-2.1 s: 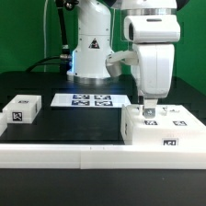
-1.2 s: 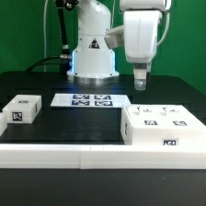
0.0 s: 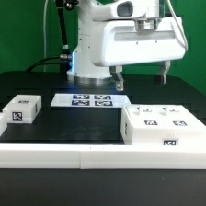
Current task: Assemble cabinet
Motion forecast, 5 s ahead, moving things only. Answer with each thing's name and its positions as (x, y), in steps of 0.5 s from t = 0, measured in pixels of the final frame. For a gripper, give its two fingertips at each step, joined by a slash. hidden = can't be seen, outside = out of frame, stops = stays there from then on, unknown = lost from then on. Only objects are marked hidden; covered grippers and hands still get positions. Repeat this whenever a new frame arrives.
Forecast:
gripper: (125, 90)/(159, 85) (127, 90)/(167, 86) (135, 95)/(174, 93) (129, 101)/(168, 99) (129, 103)/(168, 101) (129, 113)/(167, 111) (131, 115)/(169, 113) (129, 122)/(167, 121) (132, 125)/(170, 124) (132, 126)/(169, 125) (143, 126)/(155, 125)

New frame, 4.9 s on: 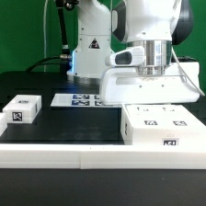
white cabinet body with doors: (163, 126) (163, 124) (163, 122) (164, 115) (164, 114) (164, 112) (165, 110) (163, 107) (166, 107) (167, 108) (168, 109)
gripper: (141, 126)/(158, 125) (149, 126)/(150, 126) (149, 121)/(150, 121) (151, 101)/(152, 101) (151, 101)/(152, 101) (152, 93)/(153, 93) (154, 89)/(154, 89) (152, 82)/(152, 82) (156, 78)/(156, 78) (155, 76)/(155, 76) (159, 71)/(159, 71)

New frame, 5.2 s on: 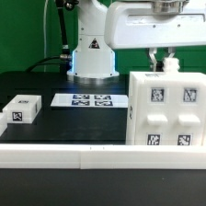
gripper: (158, 71)/(159, 71) (160, 68)/(163, 68) (147, 69)/(175, 67) (132, 72)/(173, 71) (127, 75)/(167, 75) (104, 77)/(143, 77) (54, 84)/(93, 84) (34, 83)/(73, 83) (8, 89)/(47, 89) (5, 92)/(42, 92) (4, 102)/(41, 102)

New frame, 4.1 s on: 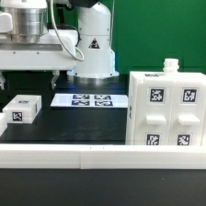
white cabinet top block: (23, 109) (23, 109) (23, 109) (23, 109) (24, 108) (34, 95) (61, 70) (85, 66) (110, 61) (135, 52) (163, 47)
gripper: (7, 90)/(45, 90) (4, 94)/(42, 93) (4, 103)/(41, 103) (10, 105)/(35, 105) (10, 105)/(35, 105) (20, 90)/(46, 89) (49, 61)/(76, 60) (95, 49)/(126, 50) (102, 53)/(134, 55) (120, 43)/(153, 45) (148, 37)/(183, 39)

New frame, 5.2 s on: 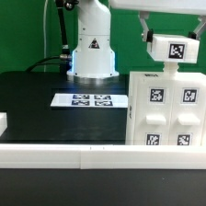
white cabinet top block: (173, 49) (173, 53) (173, 58) (173, 62) (173, 62) (170, 62) (169, 62) (170, 62) (172, 63) (174, 62) (171, 63)
gripper: (152, 41)/(188, 44) (153, 44)/(188, 46) (153, 52)/(188, 55) (151, 56)/(186, 57) (151, 56)/(186, 57) (151, 56)/(187, 58) (155, 56)/(190, 59) (160, 56)/(190, 60) (166, 57)/(187, 60) (175, 56)/(183, 59) (184, 56)/(188, 60)

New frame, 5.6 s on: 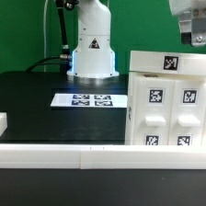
gripper: (187, 43)/(198, 44) (183, 43)/outside (174, 43)/outside (165, 44)/outside (165, 46)/outside (167, 46)/outside (174, 52)/(195, 49) (170, 61)/(178, 56) (166, 63)/(174, 59) (165, 63)/(175, 59) (158, 62)/(182, 60)

